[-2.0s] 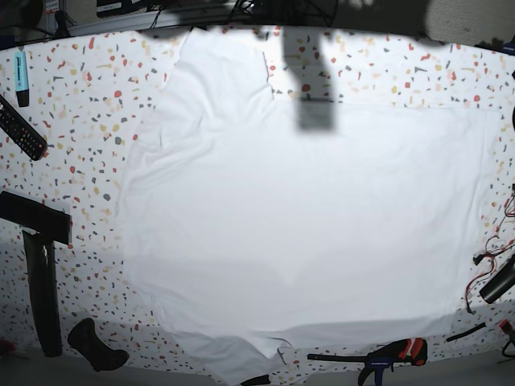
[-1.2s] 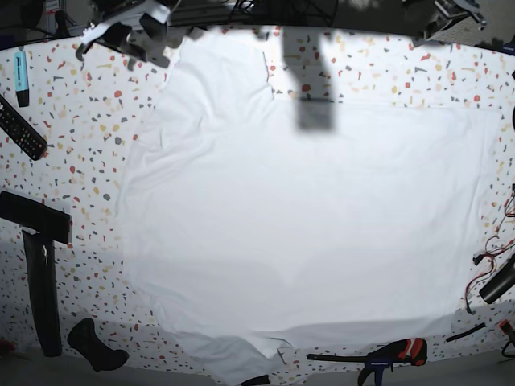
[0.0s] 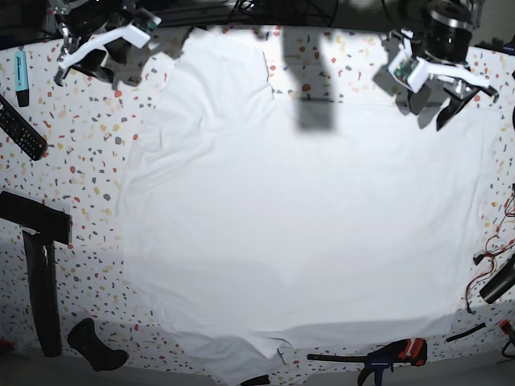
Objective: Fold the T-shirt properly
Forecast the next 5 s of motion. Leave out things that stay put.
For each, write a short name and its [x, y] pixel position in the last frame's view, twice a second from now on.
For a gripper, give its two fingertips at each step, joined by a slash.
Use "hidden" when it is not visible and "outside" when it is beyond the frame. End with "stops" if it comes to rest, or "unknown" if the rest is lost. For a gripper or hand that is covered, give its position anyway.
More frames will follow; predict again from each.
robot's left gripper: [434, 124]/[413, 110] [432, 141]/[419, 120] [465, 122]/[456, 103] [481, 131]/[472, 113] [484, 141]/[475, 123] [442, 97]/[435, 76] [472, 101]/[466, 83] [499, 100]/[493, 83] [483, 109]/[476, 93] [475, 120]/[468, 104] [470, 122]/[465, 111]
robot's right gripper: [136, 57]/[124, 81] [149, 52]/[134, 74] stops

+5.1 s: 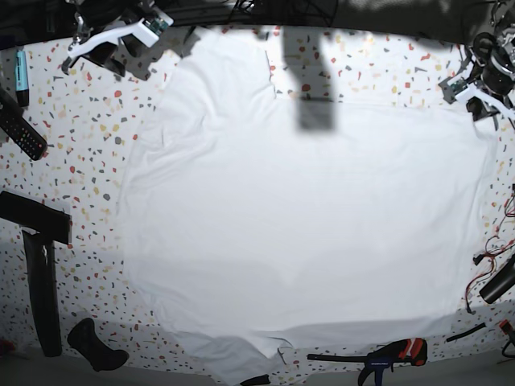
white T-shirt: [293, 212] [293, 212] [293, 212] [293, 212] [293, 212] [293, 214] [292, 220] [292, 226] [291, 237] [290, 246] [290, 253]
robot's left gripper: [468, 116]/[466, 112] [469, 115]/[469, 114] [468, 115]/[468, 114] [468, 114]/[468, 114] [468, 114]/[468, 114] [468, 114]/[468, 114] [478, 139]/[478, 138] [475, 170]/[474, 169] [466, 202]/[465, 202] [460, 209]/[460, 208] [457, 213]/[457, 213]
robot's right gripper: [151, 53]/[135, 75] [174, 33]/[163, 58] [190, 29]/[181, 54] [217, 12]/[214, 36] [226, 28]/[225, 33] [225, 33]/[225, 34] [220, 79]/[219, 80] [234, 154]/[233, 155] [239, 215]/[238, 216] [228, 276]/[227, 277] [225, 305]/[224, 306]

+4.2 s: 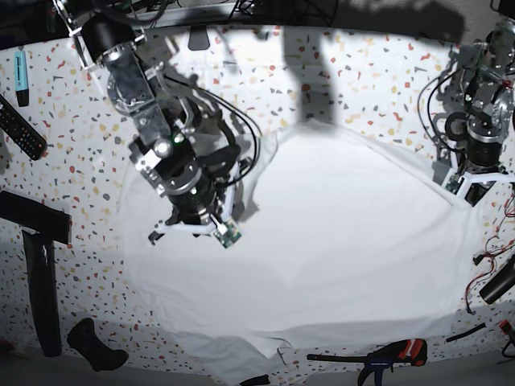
white T-shirt: [291, 241] [290, 249] [290, 256] [290, 264] [290, 264] [290, 265] [290, 265] [290, 265] [290, 265] [286, 257] [282, 245]
robot's left gripper: [466, 204]/[465, 204] [454, 217]/[453, 217] [465, 211]/[465, 210] [472, 232]/[472, 232] [478, 227]/[478, 227] [478, 228]/[478, 228] [477, 231]/[477, 231] [425, 253]/[424, 253] [432, 215]/[432, 215] [428, 205]/[428, 205] [412, 169]/[411, 169]
robot's right gripper: [235, 241]/[234, 242] [225, 293]/[224, 294] [238, 318]/[237, 319] [246, 333]/[245, 334] [238, 339]/[237, 340] [227, 349]/[217, 354] [231, 330]/[208, 339] [222, 276]/[201, 285] [234, 236]/[213, 244] [235, 198]/[214, 207] [219, 161]/[198, 169]

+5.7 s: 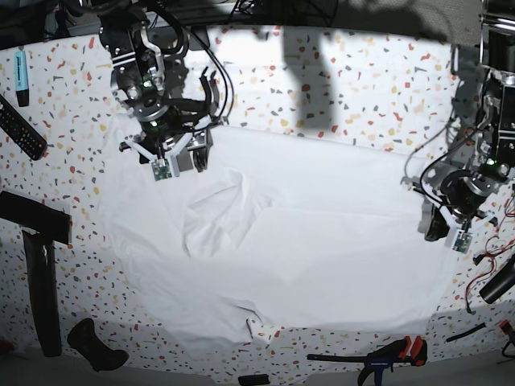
white T-shirt: [278, 236] [278, 236] [278, 219] [284, 196] [281, 162] [279, 151] [277, 146] stops
robot's left gripper: [424, 235]/[424, 235] [423, 191]/[423, 191] [421, 154]/[421, 154] [435, 103]/[434, 103] [432, 89]/[431, 88] [431, 77]/[431, 77] [428, 74]/[427, 74] [422, 78]/[421, 78] [437, 85]/[437, 85] [462, 99]/[462, 99] [472, 114]/[472, 114]
robot's right gripper: [214, 144]/[193, 154] [214, 144]/[193, 153] [212, 135]/[191, 145] [208, 116]/[188, 127] [215, 57]/[194, 70] [202, 47]/[181, 59] [196, 47]/[175, 59] [194, 103]/[169, 116] stops

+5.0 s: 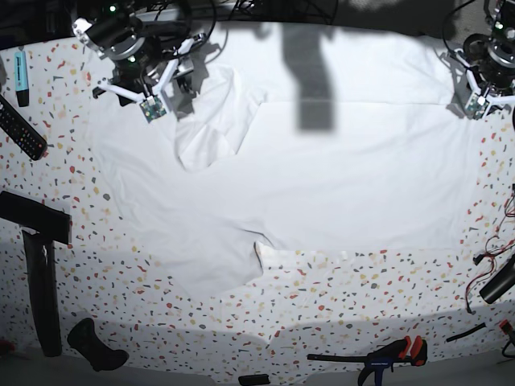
robot's left gripper: [472, 114]/[472, 114] [480, 97]/[480, 97] [499, 150]/[498, 150] outside/[500, 240] outside/[500, 276] [460, 259]/[443, 262] [469, 243]/[451, 248] [461, 230]/[444, 232] [456, 227]/[440, 231] [437, 235]/[420, 239] [441, 240]/[440, 240]
robot's right gripper: [192, 102]/[168, 115] [193, 104]/[168, 117] [194, 107]/[169, 121] [188, 95]/[164, 108] [188, 94]/[164, 108] [187, 92]/[163, 106] [187, 92]/[163, 105] [187, 91]/[163, 105] [187, 91]/[163, 104] [186, 90]/[163, 104] [188, 138]/[163, 151]

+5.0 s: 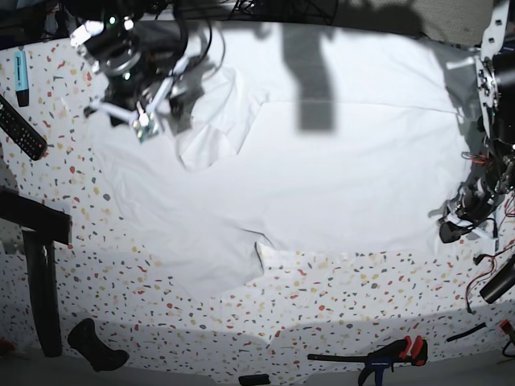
white T-shirt: [278, 144] [278, 144] [278, 144] [278, 144] [278, 144] [278, 144] [279, 154] [280, 171] [281, 187] [283, 173] [286, 151]
robot's left gripper: [441, 240]/[440, 240] [441, 240]/[440, 241] [441, 240]/[440, 240] [441, 240]/[440, 240] [441, 240]/[440, 240] [441, 240]/[440, 240] [439, 253]/[437, 254] [442, 280]/[441, 281] [442, 280]/[441, 280] [457, 245]/[455, 244] [454, 202]/[452, 201]
robot's right gripper: [188, 138]/[163, 151] [161, 243]/[138, 249] [159, 250]/[140, 254] [173, 240]/[147, 247] [175, 244]/[149, 251] [186, 237]/[163, 243] [169, 267]/[167, 268] [156, 326]/[154, 326] [169, 296]/[168, 296] [154, 255]/[152, 256] [123, 207]/[121, 208]

